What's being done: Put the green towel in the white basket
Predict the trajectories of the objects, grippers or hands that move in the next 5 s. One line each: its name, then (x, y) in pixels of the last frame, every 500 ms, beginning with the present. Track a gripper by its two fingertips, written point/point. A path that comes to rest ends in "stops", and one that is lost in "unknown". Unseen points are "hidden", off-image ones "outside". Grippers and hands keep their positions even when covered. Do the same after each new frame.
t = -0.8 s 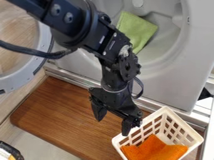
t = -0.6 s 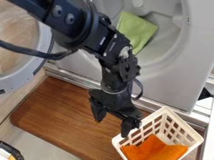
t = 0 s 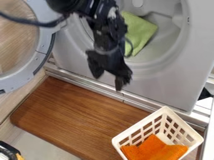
green towel: (131, 35) (131, 35) (131, 35) (130, 35) (139, 57) (149, 85) (154, 101) (157, 113) (160, 123) (166, 129) (171, 134)
black robot gripper: (96, 78)/(118, 90) (108, 43)/(126, 56) (109, 37)/(124, 48) (109, 36)/(118, 44) (124, 55)/(132, 60) (143, 78)/(150, 83) (147, 90)/(158, 98) (147, 101)/(163, 111) (152, 107)/(171, 121) (164, 109)/(184, 127) (176, 110)/(196, 133)

